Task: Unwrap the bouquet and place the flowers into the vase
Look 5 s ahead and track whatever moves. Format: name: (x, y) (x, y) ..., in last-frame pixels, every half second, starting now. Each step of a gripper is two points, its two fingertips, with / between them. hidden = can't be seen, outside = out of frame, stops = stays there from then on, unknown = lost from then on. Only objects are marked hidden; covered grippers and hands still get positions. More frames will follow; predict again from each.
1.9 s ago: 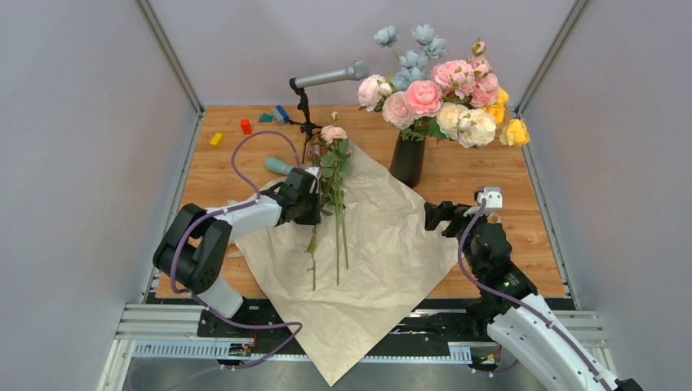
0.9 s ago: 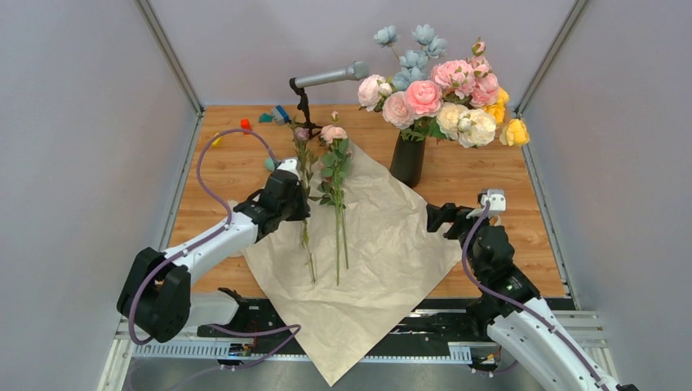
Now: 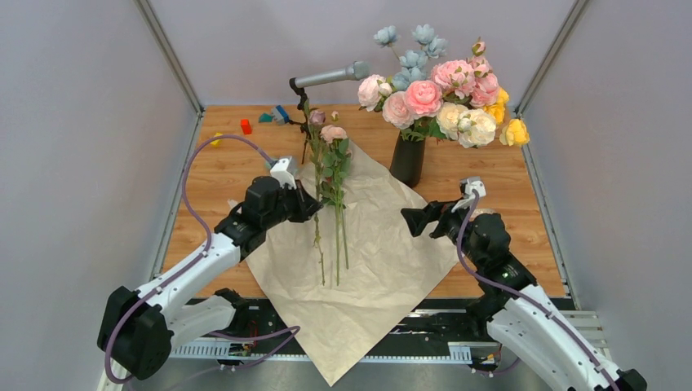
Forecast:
mauve rose stem: (317, 187) (339, 183) (353, 187) (359, 192) (364, 197) (366, 194) (363, 175) (381, 144) (403, 111) (422, 81) (413, 85)
robot's left gripper: (321, 204)/(321, 204) (339, 204)/(339, 204) (352, 211)/(352, 211) (361, 217)/(361, 217) (364, 220)/(364, 220) (364, 220)/(364, 220) (347, 208)/(363, 220) (301, 177)/(326, 188) (276, 177)/(305, 187) (268, 178)/(299, 187) (267, 178)/(298, 187)
robot's right gripper: (402, 210)/(428, 203) (376, 212)/(394, 202) (362, 210)/(376, 198) (355, 208)/(366, 198) (355, 205)/(358, 202) (355, 204)/(356, 203) (352, 204)/(353, 203) (362, 180)/(363, 179) (393, 136)/(395, 135) (411, 111)/(413, 111) (413, 107)/(415, 106)

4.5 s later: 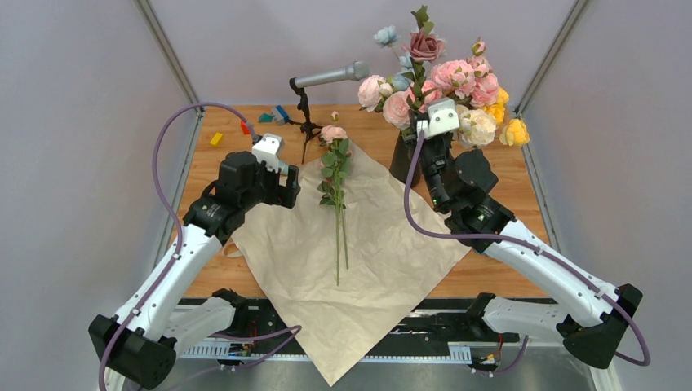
mauve rose stem: (423, 81) (413, 85) (404, 89) (398, 93) (401, 97) (402, 102) (401, 106) (400, 108) (401, 111) stops
robot's right gripper: (412, 110)/(414, 110) (412, 107)/(414, 106) (405, 113)/(407, 112) (401, 118)/(402, 118) (402, 120)/(404, 120) (402, 127)/(404, 126) (404, 129)/(406, 128) (404, 131)/(406, 131) stops

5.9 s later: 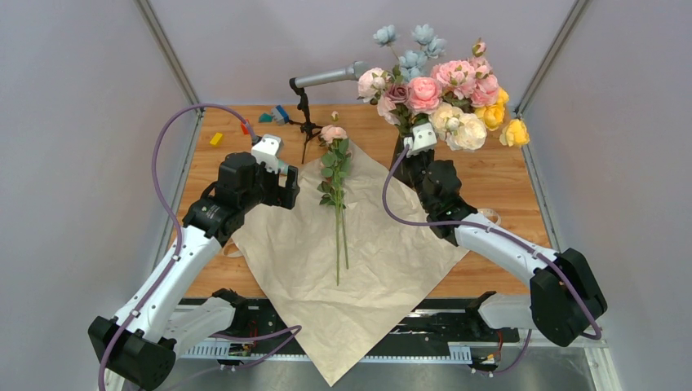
mauve rose stem: (400, 121) (393, 129) stops
peach multi-bloom flower stem: (337, 184) (337, 184) (337, 184) (337, 184) (337, 184) (337, 184) (338, 184) (343, 184) (348, 183) (351, 165) (349, 159)
robot's left gripper: (267, 179)/(298, 188) (267, 179)/(298, 188) (268, 181)/(298, 190) (284, 208)/(312, 210) (326, 221)/(345, 220) (343, 211)/(353, 211) (341, 212)/(349, 211) (343, 214)/(347, 214) (347, 215)/(347, 215) (350, 205)/(350, 205) (351, 216)/(351, 216)
robot's right gripper: (404, 139)/(405, 138) (399, 149)/(408, 146) (393, 167)/(414, 158) (399, 187)/(429, 176) (405, 210)/(432, 204) (404, 213)/(429, 207) (404, 215)/(428, 209) (404, 215)/(428, 210) (405, 215)/(428, 210) (396, 210)/(421, 204) (362, 193)/(381, 183)

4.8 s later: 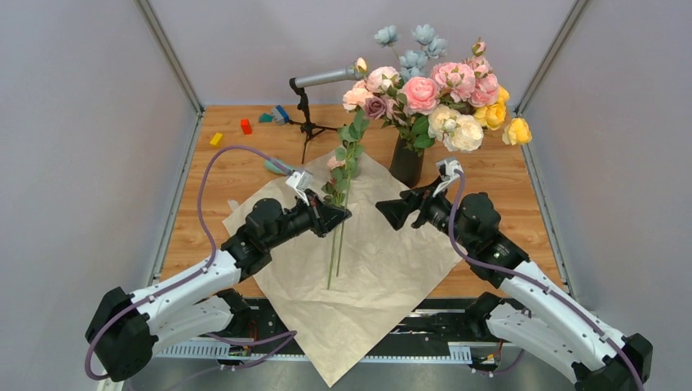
peach multi-bloom flower stem: (350, 158) (348, 160) (345, 159) (340, 157) (363, 142) (405, 120) (439, 103) (451, 108) (462, 113) (463, 117) (461, 120)
robot's left gripper: (350, 212)/(350, 212) (346, 221)/(346, 221) (343, 223)/(343, 223) (340, 225)/(342, 226) (319, 206)/(344, 218) (271, 180)/(299, 182) (254, 179)/(285, 180) (250, 178)/(281, 179) stops
robot's right gripper: (377, 203)/(400, 193) (346, 183)/(362, 172) (330, 170)/(340, 163) (330, 172)/(331, 171) (338, 183)/(340, 181) (400, 147)/(403, 145) (415, 120)/(417, 119) (433, 104)/(436, 104) (435, 108)/(438, 108) stops

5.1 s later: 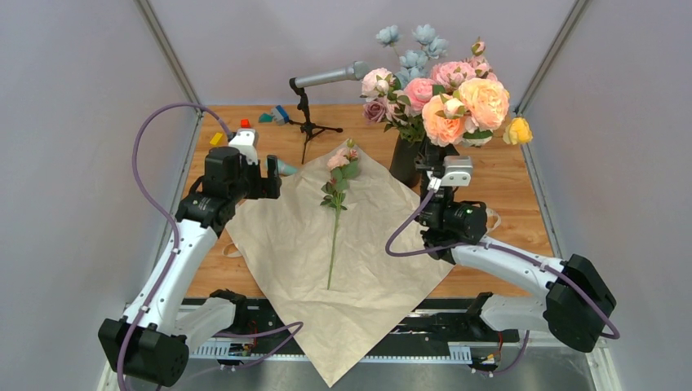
peach multi-bloom flower stem: (461, 120) (454, 121) (461, 123) (455, 123) (449, 122) (445, 123) (441, 136) (441, 141) stops
robot's left gripper: (248, 179)/(280, 181) (249, 181)/(280, 183) (252, 181)/(283, 184) (253, 181)/(283, 184) (253, 181)/(284, 184) (253, 181)/(284, 184) (253, 181)/(284, 184) (253, 181)/(284, 184) (255, 183)/(286, 186) (272, 197)/(301, 198) (310, 210)/(334, 213)
robot's right gripper: (435, 112)/(438, 112) (428, 119)/(431, 119) (434, 122)/(437, 123) (429, 127)/(432, 127) (423, 125)/(426, 125) (422, 125)/(424, 125) (410, 139)/(421, 139) (402, 150)/(425, 147) (402, 165)/(432, 161) (409, 186)/(442, 183) (425, 192)/(457, 193)

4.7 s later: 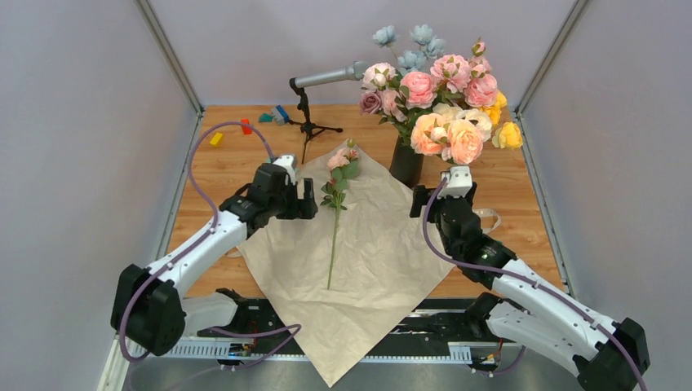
small pink rose stem: (338, 207) (338, 207) (338, 207) (338, 207) (341, 203) (343, 199) (346, 195) (352, 196) (359, 199) (370, 208) (369, 208)
robot's left gripper: (288, 208)/(316, 208) (325, 208)/(345, 211) (335, 212)/(345, 215) (335, 216)/(341, 218) (336, 216)/(340, 217) (340, 217)/(340, 217) (341, 209)/(341, 209) (342, 203)/(342, 203) (353, 217)/(353, 217) (366, 229)/(366, 229) (365, 229)/(365, 229)
robot's right gripper: (415, 192)/(448, 190) (426, 195)/(459, 197) (425, 201)/(457, 202) (425, 202)/(457, 204) (426, 202)/(457, 204) (428, 204)/(459, 206) (431, 203)/(462, 205) (426, 207)/(457, 208) (397, 218)/(422, 207) (377, 220)/(394, 208) (362, 222)/(374, 214)

